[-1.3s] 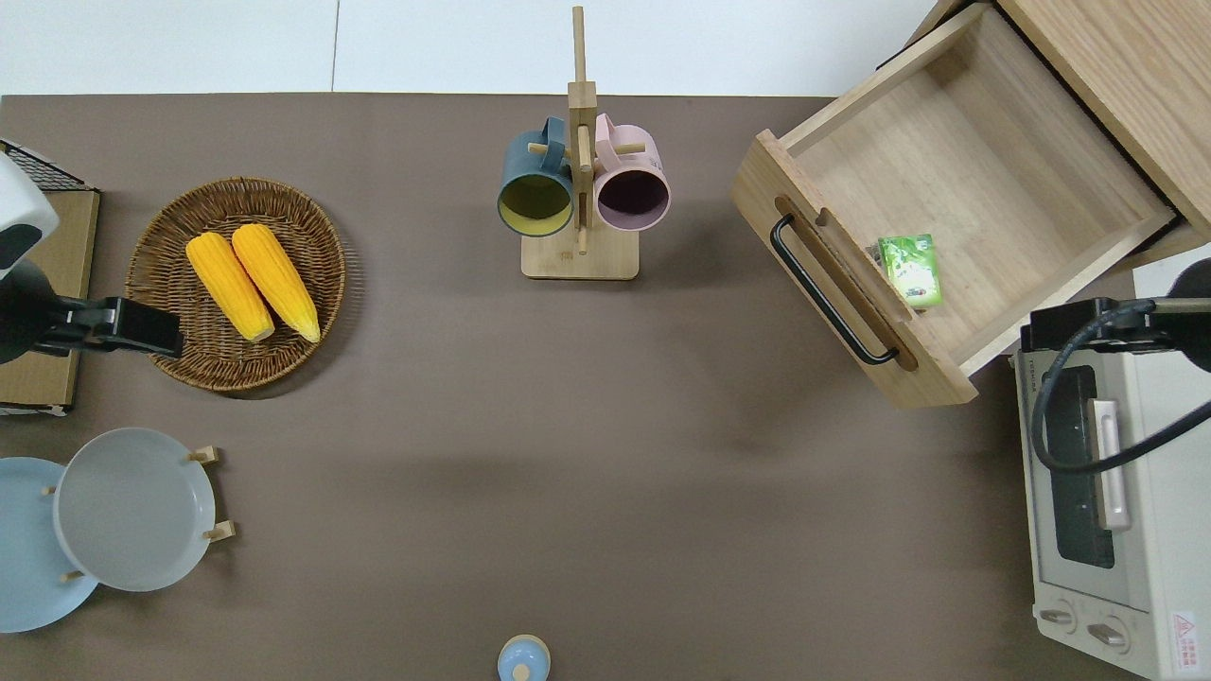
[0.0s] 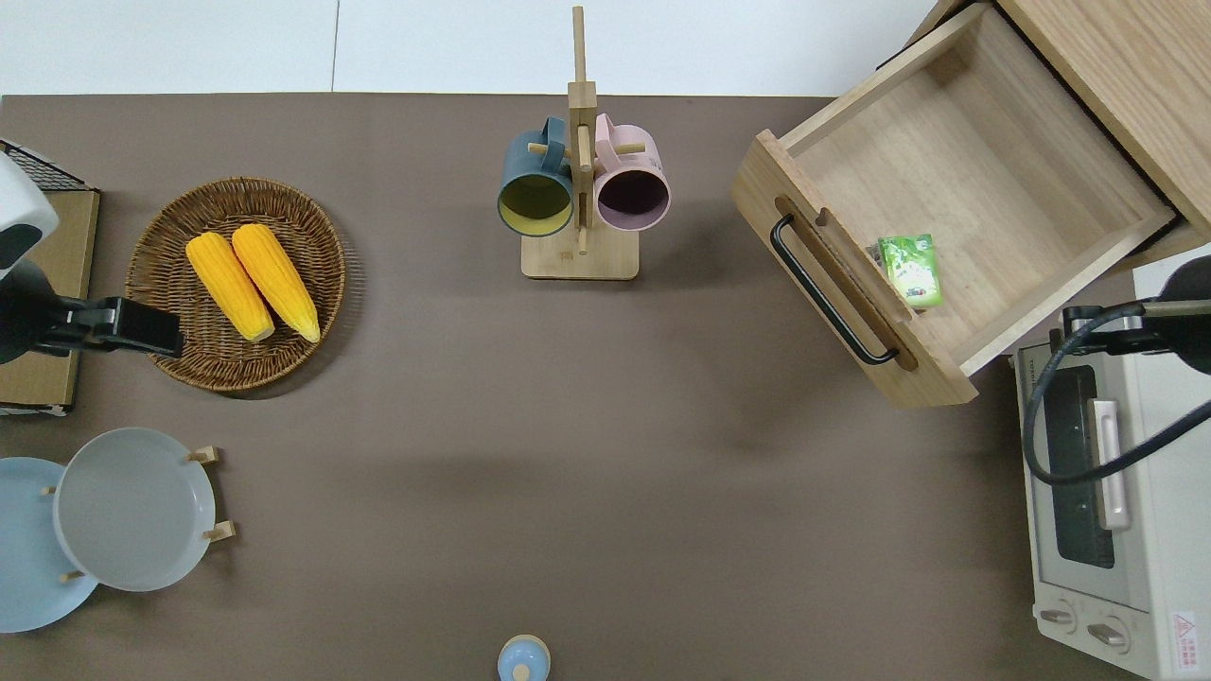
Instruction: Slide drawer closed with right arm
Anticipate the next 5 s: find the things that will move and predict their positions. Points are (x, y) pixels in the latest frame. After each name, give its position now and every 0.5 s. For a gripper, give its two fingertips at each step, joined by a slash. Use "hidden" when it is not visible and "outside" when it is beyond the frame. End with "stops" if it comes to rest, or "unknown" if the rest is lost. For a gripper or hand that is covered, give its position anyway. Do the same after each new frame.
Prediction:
wooden drawer with black handle: (956, 208) (956, 208) (956, 208) (956, 208) (956, 208) (956, 208) (957, 207) (966, 200) (1014, 168) (1061, 136) (1092, 114)
right gripper: (1054, 327)/(1054, 350) (1052, 332)/(1052, 354) (971, 340)/(971, 363) (819, 367)/(820, 390) (734, 375)/(742, 393) (757, 323)/(768, 342) (805, 289)/(816, 305) (829, 274)/(840, 289) (883, 237)/(895, 252) (938, 201)/(949, 217) (976, 179)/(987, 194)

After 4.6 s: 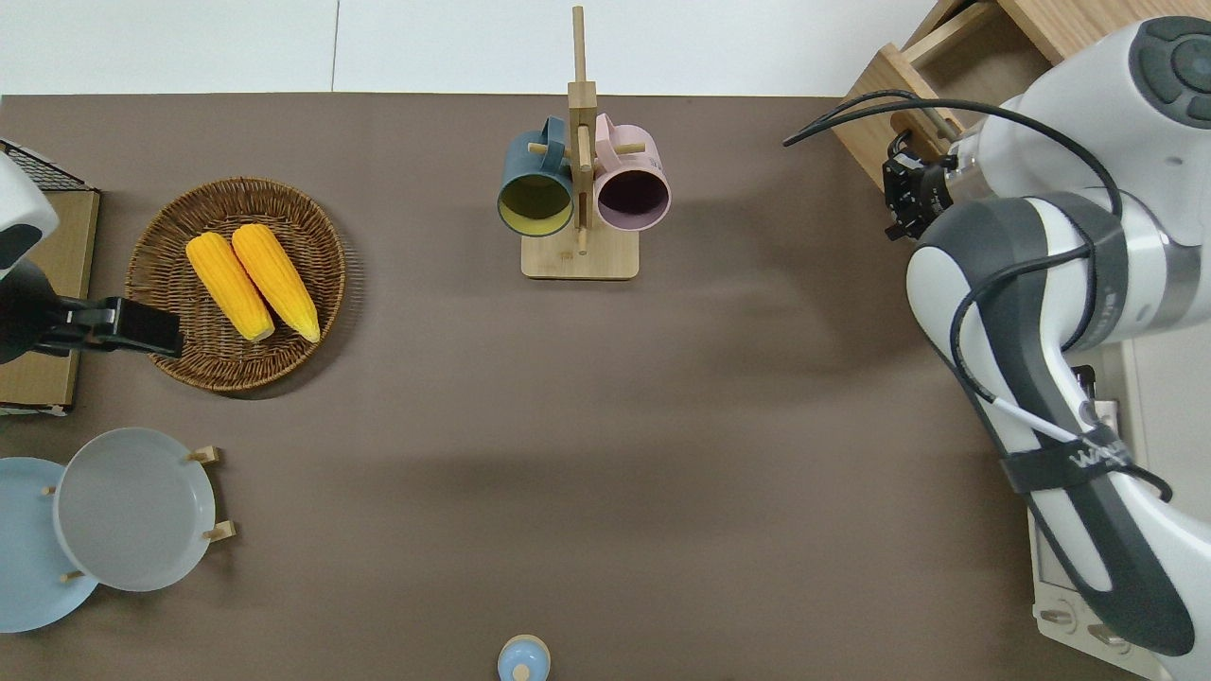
wooden drawer with black handle: (1069, 131) (1097, 110) (1122, 93) (1136, 82) stops
right gripper: (948, 195)/(959, 210) (983, 175)/(994, 190) (1018, 157)/(1029, 172) (1034, 148)/(1045, 163) (1039, 146)/(1050, 161) (1039, 146)/(1050, 161) (1006, 166)/(1018, 181) (933, 212)/(945, 229) (913, 267)/(921, 287) (986, 306)/(990, 327) (1003, 328)/(1005, 351)

